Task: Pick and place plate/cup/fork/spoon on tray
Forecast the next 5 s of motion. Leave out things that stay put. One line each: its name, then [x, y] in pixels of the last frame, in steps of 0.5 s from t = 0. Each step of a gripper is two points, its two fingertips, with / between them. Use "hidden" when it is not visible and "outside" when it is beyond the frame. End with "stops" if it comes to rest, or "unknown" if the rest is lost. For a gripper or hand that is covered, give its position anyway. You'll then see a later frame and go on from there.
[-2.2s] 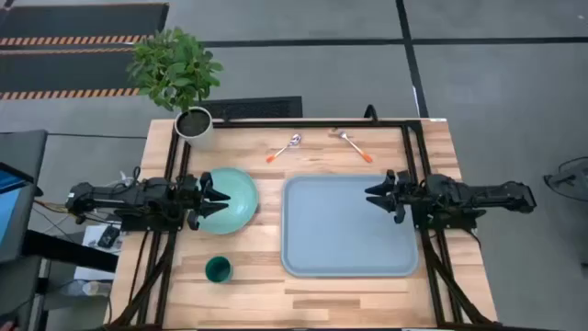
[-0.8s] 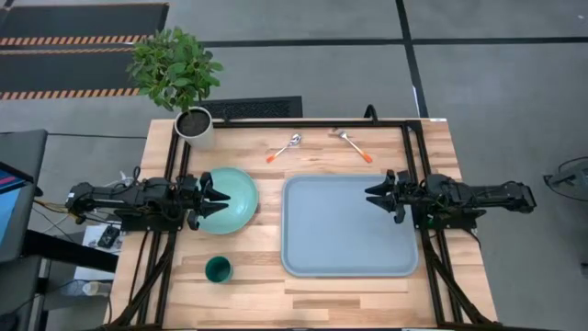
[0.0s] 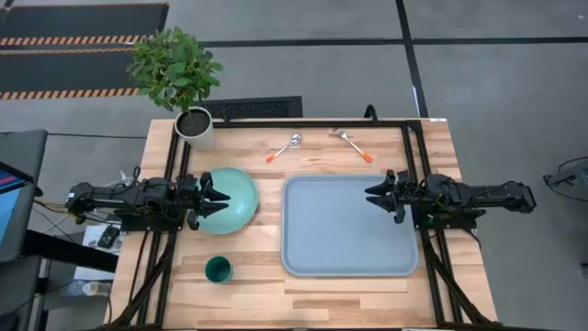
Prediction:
robot's left gripper: [230, 199]/[228, 206] [230, 199]/[228, 205] [229, 184]/[228, 187] [223, 169]/[224, 170] [216, 159]/[213, 160] [208, 156]/[205, 157] [224, 175]/[225, 176] [222, 223]/[221, 225] [210, 239]/[210, 241] [208, 256]/[208, 265] [210, 251]/[214, 261]
robot's right gripper: [366, 199]/[365, 191] [366, 199]/[365, 191] [366, 195]/[365, 190] [367, 179]/[367, 177] [383, 151]/[383, 147] [359, 142]/[361, 136] [298, 169]/[300, 160] [276, 205]/[277, 194] [276, 213]/[277, 202] stops

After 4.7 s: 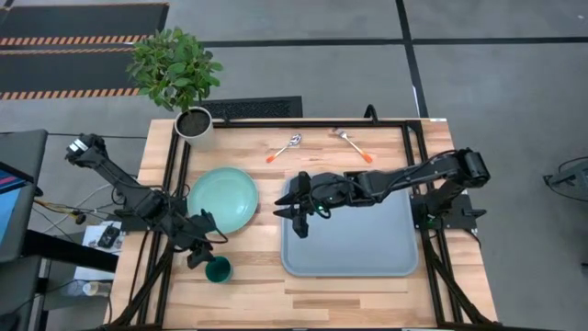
dark green cup: [219, 269] [221, 265] [232, 250] [243, 234] [260, 221] [277, 210] [291, 213] [301, 215] [307, 216] stops
robot's left gripper: [213, 251]/[215, 260] [210, 252]/[214, 262] [215, 257]/[215, 257] [234, 226]/[234, 226] [256, 205]/[256, 205] [272, 205]/[272, 205] [289, 207]/[289, 207] [300, 208]/[300, 209] [303, 206]/[306, 216] [297, 197]/[299, 209] [249, 159]/[254, 172]
robot's right gripper: [274, 214]/[276, 204] [274, 213]/[276, 203] [276, 211]/[278, 202] [285, 213]/[287, 204] [316, 211]/[319, 202] [337, 223]/[340, 213] [357, 241]/[360, 231] [357, 240]/[360, 231] [356, 237]/[359, 227] [348, 223]/[353, 214] [318, 214]/[325, 206]

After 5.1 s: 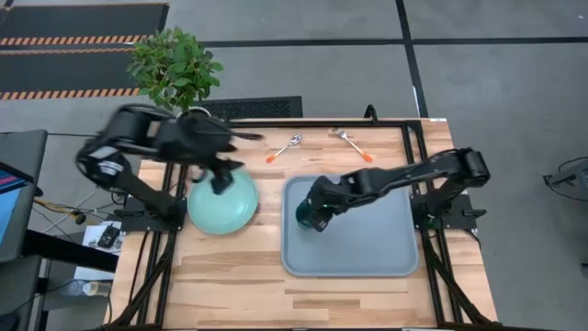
dark green cup: [307, 216] [307, 216] [311, 219] [305, 197] [304, 186] [303, 185] stops
robot's left gripper: [235, 150]/[241, 163] [210, 147]/[218, 158] [211, 156]/[220, 166] [209, 161]/[215, 171] [200, 165]/[207, 173] [199, 165]/[207, 172] [199, 165]/[207, 172] [199, 166]/[207, 173] [198, 167]/[206, 173] [204, 205]/[213, 212] [219, 233]/[222, 245]
robot's right gripper: [316, 214]/[323, 207] [314, 210]/[321, 204] [315, 211]/[317, 208] [313, 192]/[313, 191] [310, 173]/[310, 173] [308, 173]/[309, 173] [306, 173]/[307, 172] [304, 175]/[308, 173] [302, 173]/[310, 167] [311, 161]/[319, 155] [315, 162]/[322, 156]

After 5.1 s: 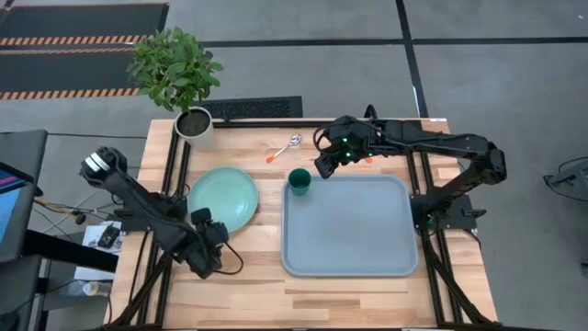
mint green plate: [222, 200] [222, 203] [224, 211] [224, 211] [223, 211] [219, 210] [226, 215] [240, 216] [256, 219] [264, 218] [270, 215]
robot's left gripper: [220, 232]/[223, 244] [217, 233]/[220, 241] [221, 243]/[222, 243] [226, 239]/[227, 248] [219, 241]/[221, 249] [218, 243]/[218, 243] [227, 248]/[227, 248] [226, 251]/[226, 251] [230, 252]/[230, 252] [233, 247]/[233, 247] [238, 242]/[238, 242]
robot's right gripper: [315, 162]/[322, 156] [314, 165]/[321, 159] [315, 170]/[322, 164] [317, 171]/[323, 164] [317, 171]/[323, 165] [318, 170]/[323, 165] [317, 171]/[323, 165] [317, 178]/[322, 172] [318, 196]/[321, 191] [315, 185]/[320, 181] [310, 182]/[315, 178]

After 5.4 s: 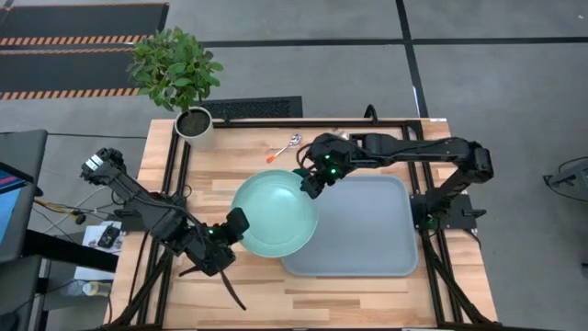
mint green plate: [275, 213] [276, 213] [277, 211] [281, 212] [293, 195] [343, 200] [338, 222] [329, 231] [322, 232] stops
robot's left gripper: [242, 238]/[242, 238] [243, 238]/[243, 238] [245, 237]/[244, 237] [249, 230]/[242, 242] [243, 216]/[239, 233] [225, 188]/[232, 204] [210, 177]/[220, 184] [213, 185]/[223, 191] stops
robot's right gripper: [300, 190]/[309, 183] [303, 189]/[307, 186] [305, 188]/[306, 187] [307, 185]/[307, 185] [322, 169]/[322, 169] [376, 185]/[376, 185] [371, 213]/[372, 213] [361, 221]/[361, 221] [354, 224]/[354, 224] [352, 222]/[352, 222] [349, 227]/[350, 227]

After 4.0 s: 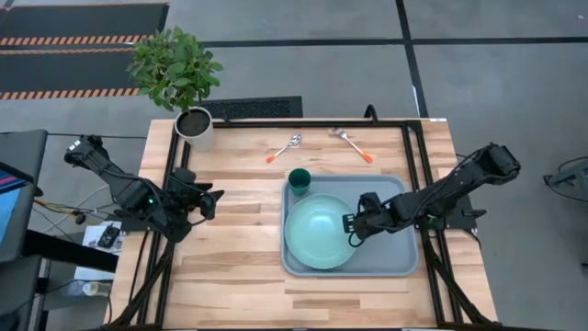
robot's right gripper: [354, 224]/[354, 224] [352, 222]/[352, 222] [349, 227]/[350, 227] [348, 227]/[351, 227] [346, 227]/[353, 226] [343, 228]/[356, 226] [345, 208]/[357, 206] [350, 165]/[361, 162] [353, 148]/[363, 140] [348, 147]/[356, 139] [352, 154]/[359, 148]

